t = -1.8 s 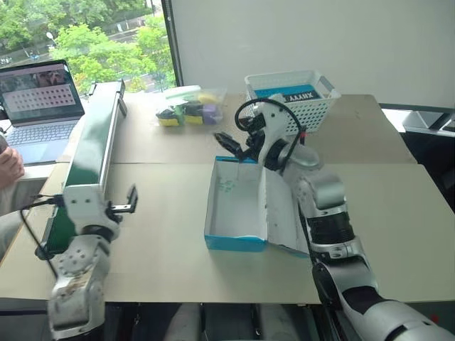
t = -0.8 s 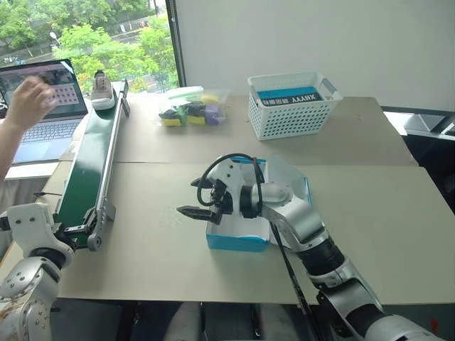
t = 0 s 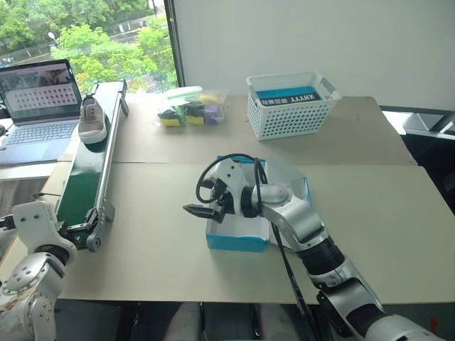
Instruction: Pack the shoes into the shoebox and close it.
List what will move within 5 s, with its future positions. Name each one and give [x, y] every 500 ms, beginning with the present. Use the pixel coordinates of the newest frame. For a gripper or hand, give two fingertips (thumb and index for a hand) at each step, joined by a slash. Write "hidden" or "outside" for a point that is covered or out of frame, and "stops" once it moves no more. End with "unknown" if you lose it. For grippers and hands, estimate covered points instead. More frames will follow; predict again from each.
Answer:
grey shoe with white sole: [92, 121] [85, 144] [77, 172] [99, 178] [141, 167] [184, 156] [195, 155] [197, 156] [200, 157] [217, 144] [239, 149]
left gripper: [48, 211]/[96, 209] [48, 213]/[95, 212] [47, 216]/[93, 216] [73, 209]/[114, 209] [118, 196]/[151, 196] [162, 182]/[189, 184] [173, 179]/[199, 181] [175, 178]/[201, 180] [177, 179]/[206, 184] [184, 180]/[215, 192] [185, 186]/[212, 202]
right gripper: [183, 207]/[198, 183] [183, 206]/[198, 184] [184, 206]/[199, 184] [187, 197]/[201, 179] [192, 181]/[201, 170] [196, 166]/[202, 161] [201, 157]/[206, 155] [204, 156]/[210, 154] [210, 157]/[215, 154] [226, 143]/[231, 141] [247, 146]/[253, 144]
human hand: outside outside [4, 148]/[7, 142] [3, 151]/[7, 148] [2, 155]/[6, 157] [2, 158]/[5, 166] outside [3, 153]/[8, 162] [5, 155]/[13, 159] [6, 152]/[15, 157] [10, 151]/[19, 156]

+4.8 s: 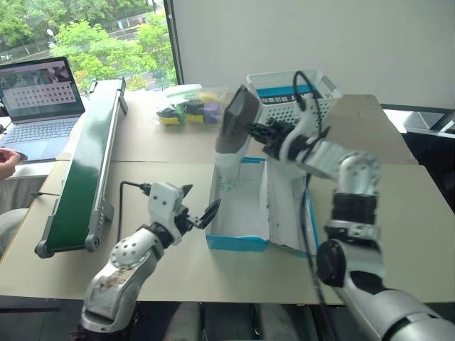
grey shoe with white sole: [237, 128] [242, 180] [248, 193] [247, 194] stops
grey shoe with white sole: [9, 156] [10, 156] [4, 157] [23, 144] [59, 121] [95, 97] [95, 118] [91, 140] [83, 166] [75, 195] [70, 197]
left gripper: [193, 185]/[220, 199] [174, 189]/[200, 205] [169, 190]/[195, 207] [143, 190]/[174, 202] [103, 190]/[140, 194] [62, 190]/[106, 186] [58, 197]/[102, 193] [57, 201]/[102, 197] [56, 204]/[100, 202] [52, 211]/[95, 210] [54, 202]/[85, 206]
right gripper: [246, 127]/[252, 125] [250, 175]/[255, 172] [254, 185]/[259, 180] [241, 189]/[247, 181] [222, 195]/[231, 181] [203, 202]/[215, 180] [198, 199]/[209, 178] [198, 197]/[211, 177] [197, 201]/[212, 177] [198, 201]/[213, 178] [198, 190]/[214, 167]
human hand: [9, 150]/[19, 156] [10, 152]/[20, 157] [3, 155]/[7, 161] [20, 141]/[26, 143] [52, 122]/[57, 116] [84, 102]/[88, 90] [37, 184]/[45, 176] outside outside outside outside

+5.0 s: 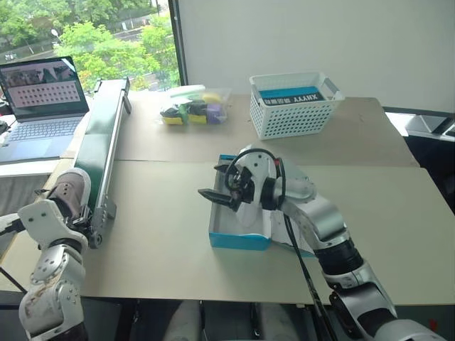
grey shoe with white sole: [70, 197] [168, 159] [204, 168] [208, 166] [215, 166] [229, 183] [223, 202] [218, 204] [220, 200] stops
blue shoebox with hinged lid: [259, 203] [259, 203] [259, 203] [259, 203] [259, 203] [259, 203] [257, 204] [255, 203] [257, 199] [257, 194] [258, 194]
left gripper: [54, 202]/[85, 206] [150, 170]/[178, 174] [186, 180]/[214, 184] [185, 184]/[212, 192] [184, 190]/[212, 205] [182, 209]/[208, 229] [186, 207]/[211, 230] [187, 205]/[211, 228] stops
right gripper: [198, 190]/[214, 167] [188, 172]/[198, 168] [193, 159]/[203, 160] [205, 157]/[212, 158] [215, 158]/[220, 158] [229, 176]/[235, 173] [220, 197]/[229, 192] [213, 200]/[222, 195] [215, 189]/[225, 184] [229, 163]/[236, 161] [240, 189]/[247, 185]

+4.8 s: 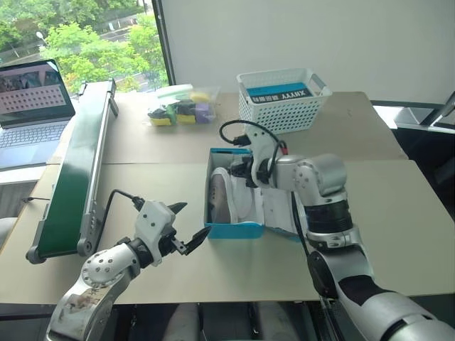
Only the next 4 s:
blue shoebox with hinged lid: [257, 194] [259, 194] [260, 194] [258, 193] [259, 189] [247, 181] [233, 185] [232, 190] [234, 191]
left gripper: [188, 203]/[211, 227] [187, 202]/[210, 226] [188, 201]/[208, 225] [189, 200]/[208, 226] [190, 201]/[209, 226] [187, 203]/[207, 228] [179, 207]/[201, 230] [171, 205]/[196, 225] [165, 199]/[193, 217]
right gripper: [229, 170]/[236, 166] [256, 217]/[263, 213] [276, 249]/[282, 245] [287, 244]/[292, 242] [298, 220]/[303, 218] [285, 182]/[290, 179] [226, 160]/[232, 158] [196, 156]/[202, 153] [197, 151]/[204, 149]

